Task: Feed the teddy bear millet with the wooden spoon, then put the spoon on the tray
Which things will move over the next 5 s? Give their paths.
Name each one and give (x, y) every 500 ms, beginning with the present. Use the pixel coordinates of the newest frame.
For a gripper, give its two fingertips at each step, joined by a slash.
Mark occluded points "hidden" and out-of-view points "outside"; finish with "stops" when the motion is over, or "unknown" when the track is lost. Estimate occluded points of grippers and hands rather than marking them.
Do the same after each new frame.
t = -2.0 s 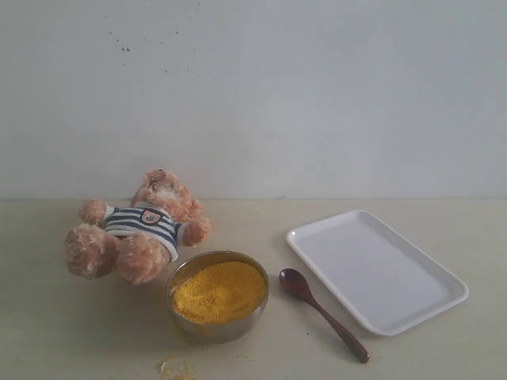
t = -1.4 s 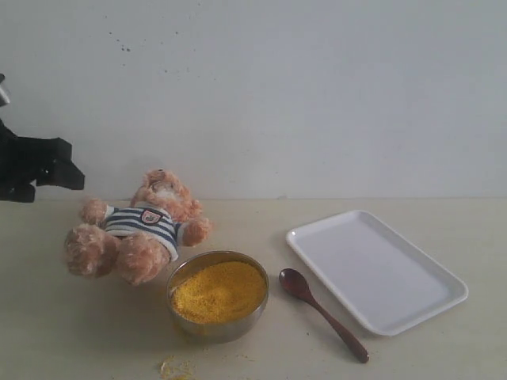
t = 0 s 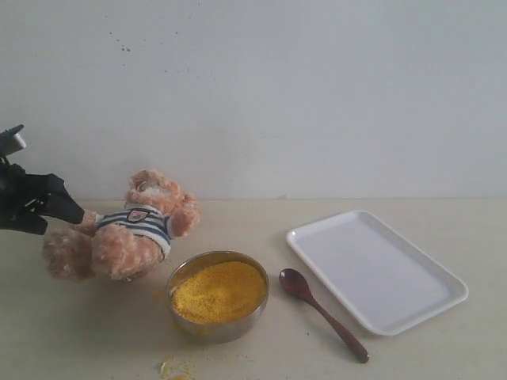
teddy bear in striped shirt: (127, 227) (127, 227) (132, 224) (146, 221) (128, 235) (106, 246) (91, 248) (96, 246) (115, 251) (96, 242) (59, 237)
robot's left gripper: (57, 229)/(91, 219) (88, 254)/(120, 238) (105, 247)/(133, 227) (137, 224)/(139, 222) (102, 241)/(103, 240) (78, 266)/(88, 256) (69, 259)/(97, 226) (86, 262)/(115, 238) (126, 266)/(156, 248) (100, 228)/(116, 214) (51, 251)/(63, 232)

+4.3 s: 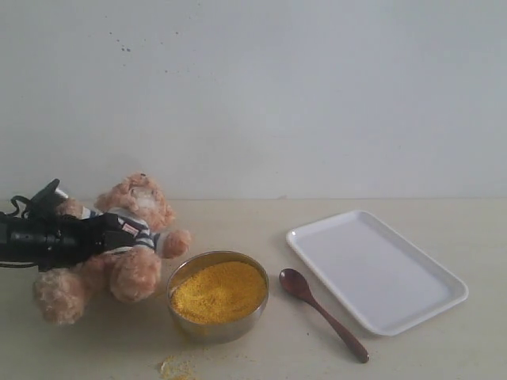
teddy bear in striped shirt: (112, 246) (73, 237) (49, 269) (51, 283) (52, 298) (54, 312) stops
robot's left gripper: (127, 256)/(146, 244) (52, 244)/(67, 225) (16, 300)/(31, 283) (9, 373)/(28, 359) (11, 373)/(30, 359) (11, 367)/(30, 354) stops
robot's right gripper: outside outside outside outside outside outside outside outside (448, 248)/(448, 248) (340, 332)/(361, 303) (308, 309)/(333, 287)

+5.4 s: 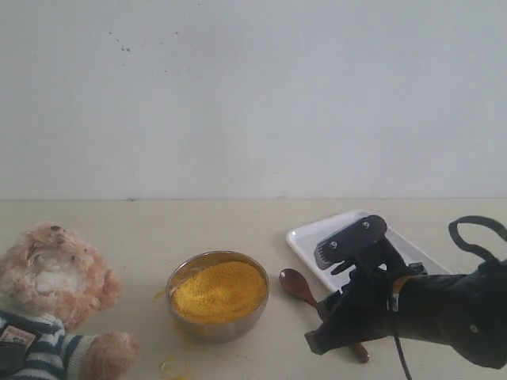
dark wooden spoon: (320, 311) (320, 311) (320, 311) (317, 312) (312, 311) (344, 281) (365, 249) (349, 224) hidden hidden (253, 290)
robot's right gripper: (320, 311)/(346, 293) (315, 332)/(341, 315) (323, 335)/(349, 318) (328, 346)/(353, 329) (324, 352)/(334, 345) (345, 333)/(355, 326) (402, 274)/(410, 261) (314, 252)/(313, 237) (294, 279)/(292, 264) (275, 292)/(275, 276) (282, 295)/(284, 280)

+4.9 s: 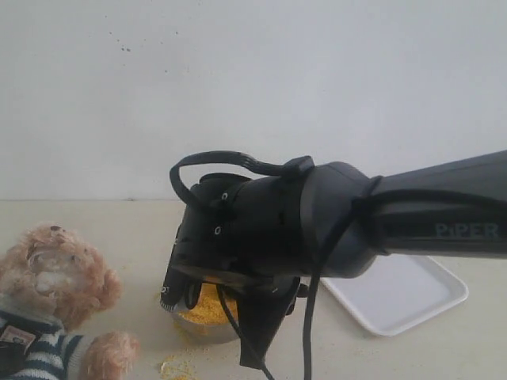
dark wooden spoon: (255, 288) (245, 297) (248, 303) (249, 297) (246, 288) (244, 282) (246, 281) (249, 281) (254, 287) (256, 283) (251, 280)
robot's right gripper: (283, 295)/(285, 280) (267, 311)/(270, 296) (272, 314)/(279, 301) (266, 311)/(275, 301) (256, 302)/(267, 294) (264, 297)/(275, 289) (275, 287)/(285, 279) (267, 294)/(278, 287) (270, 298)/(281, 290) (275, 297)/(285, 289) (269, 296)/(279, 289)

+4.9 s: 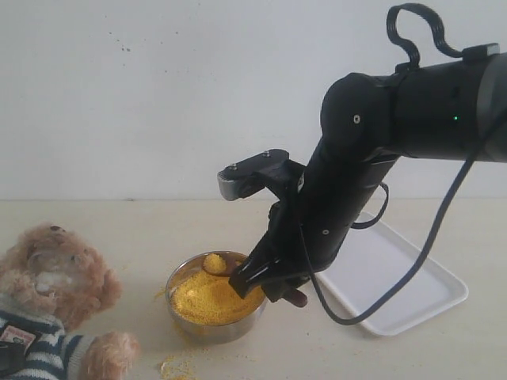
dark wooden spoon: (251, 279) (249, 283) (248, 279) (248, 275) (229, 276) (183, 285) (136, 294) (115, 288) (108, 278) hidden hidden
robot's right gripper: (270, 293)/(280, 285) (269, 298)/(280, 290) (269, 292)/(280, 285) (265, 289)/(276, 282) (261, 288)/(272, 280) (214, 299)/(226, 286) (173, 315)/(186, 298) (133, 298)/(148, 281) (151, 293)/(160, 276) (143, 291)/(145, 272) (151, 280)/(149, 262)

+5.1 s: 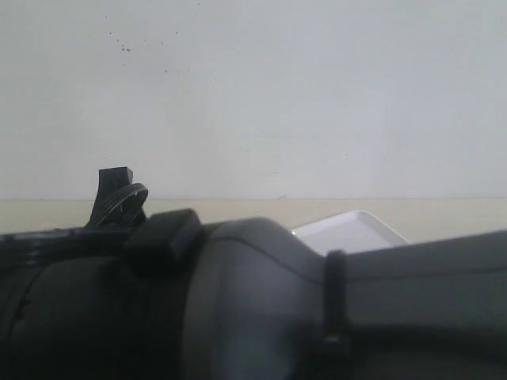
dark wooden spoon: hidden hidden (119, 257) hidden (292, 218) hidden hidden hidden (244, 299) (247, 301) (252, 301)
robot's right gripper: (150, 279)/(148, 260) (156, 256)/(154, 237) (162, 260)/(161, 241) (230, 216)/(234, 197) (320, 226)/(322, 211) (303, 262)/(302, 247) (300, 267)/(298, 253) (287, 284)/(285, 270) (275, 311)/(276, 296) (273, 309)/(279, 295) (277, 316)/(286, 305)

